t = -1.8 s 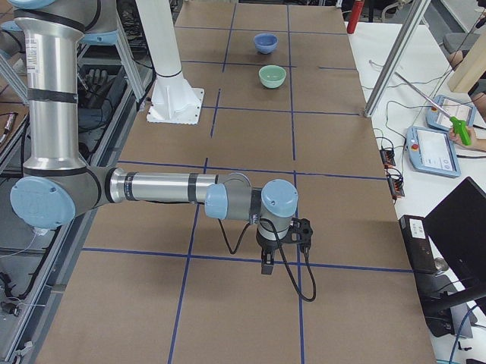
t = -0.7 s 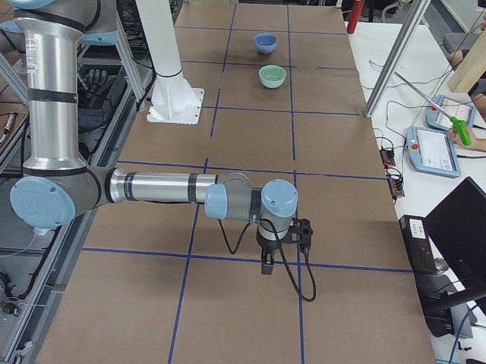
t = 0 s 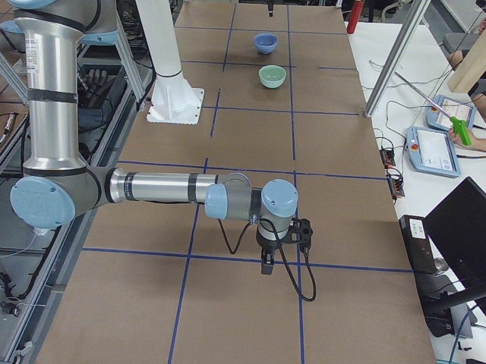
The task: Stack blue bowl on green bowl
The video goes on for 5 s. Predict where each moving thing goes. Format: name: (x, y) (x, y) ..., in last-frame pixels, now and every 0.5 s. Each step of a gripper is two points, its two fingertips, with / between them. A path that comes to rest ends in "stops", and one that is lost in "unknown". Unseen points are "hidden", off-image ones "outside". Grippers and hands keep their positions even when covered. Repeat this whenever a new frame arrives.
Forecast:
blue bowl: (266, 43) (266, 43) (266, 43) (264, 40) (263, 37) (267, 24) (272, 9) (273, 25) (272, 48) (272, 58) (272, 68)
right gripper: (271, 17)/(271, 14) (267, 27)/(267, 25) (264, 38)/(264, 36) (264, 35)/(264, 33) (264, 32)/(264, 31) outside outside outside (270, 43)/(270, 41) (270, 51)/(270, 49) (270, 60)/(270, 57)

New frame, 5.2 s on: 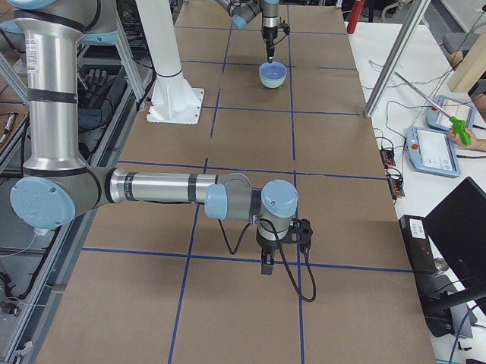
right gripper: (270, 64)/(270, 61) (275, 50)/(275, 47) (281, 35)/(280, 32) (286, 21)/(285, 18) outside outside outside outside outside outside outside

